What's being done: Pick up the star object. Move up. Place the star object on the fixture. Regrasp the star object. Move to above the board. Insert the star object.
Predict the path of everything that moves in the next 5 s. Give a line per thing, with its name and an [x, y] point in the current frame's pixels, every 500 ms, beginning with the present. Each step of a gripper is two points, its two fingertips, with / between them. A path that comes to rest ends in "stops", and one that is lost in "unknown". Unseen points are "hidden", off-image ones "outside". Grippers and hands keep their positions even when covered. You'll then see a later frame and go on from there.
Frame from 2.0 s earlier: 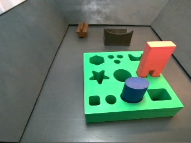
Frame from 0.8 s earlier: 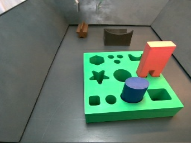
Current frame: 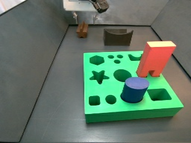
brown star peg: [82, 30] [82, 30] [82, 30] [80, 30] [80, 30] [79, 27] [78, 19] [78, 11] [77, 0] [80, 0] [89, 0]
gripper: [94, 24]/[79, 24] [91, 29]/[76, 28] [89, 32]/[76, 31] [85, 32]/[79, 31] [85, 32]/[79, 31] [85, 29]/[78, 28] [85, 23]/[78, 22] [85, 15]/[78, 14] [84, 4]/[77, 4] outside outside

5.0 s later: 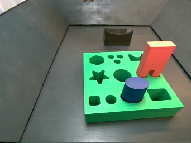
brown star peg: [89, 0] [100, 0] [108, 0] [113, 0] [118, 0] [119, 4] [118, 17] [118, 26] [118, 28] stops
gripper: outside outside [112, 1]/[103, 2] [117, 1]/[108, 2] [122, 2]/[113, 2] [122, 13]/[114, 12] [121, 27]/[113, 27] [121, 37]/[114, 36] [126, 35]/[110, 35] [129, 23]/[111, 23] [132, 13]/[113, 12]

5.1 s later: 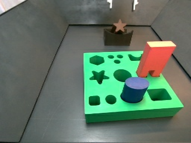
gripper: [133, 11]/[113, 9] [137, 2]/outside [136, 2]/outside [135, 1]/outside outside outside [131, 2]/[111, 1] [128, 17]/[110, 18] [126, 29]/[109, 30] [126, 30]/[109, 31] [123, 28]/[115, 29]

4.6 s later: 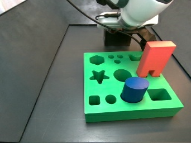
brown star peg: hidden hidden [126, 9] hidden hidden hidden hidden hidden [97, 0] [98, 0] [97, 8]
gripper: [126, 30]/[109, 31] [124, 25]/[116, 25] [131, 9]/[122, 10] outside outside outside outside outside outside outside outside

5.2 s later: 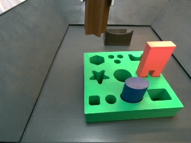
brown star peg: [96, 13] [95, 16] [94, 22] [93, 29] [93, 39] [95, 51] [98, 54] [98, 55] [99, 58] [100, 60] [100, 61]
gripper: [108, 5]/[91, 3] [106, 11]/[89, 8] [104, 14]/[88, 11] [103, 28]/[87, 25] [102, 41]/[86, 37] [103, 49]/[88, 46] [106, 52]/[92, 50] [106, 53]/[92, 50] [107, 57]/[93, 54] [109, 58]/[95, 55] [108, 60]/[95, 56]

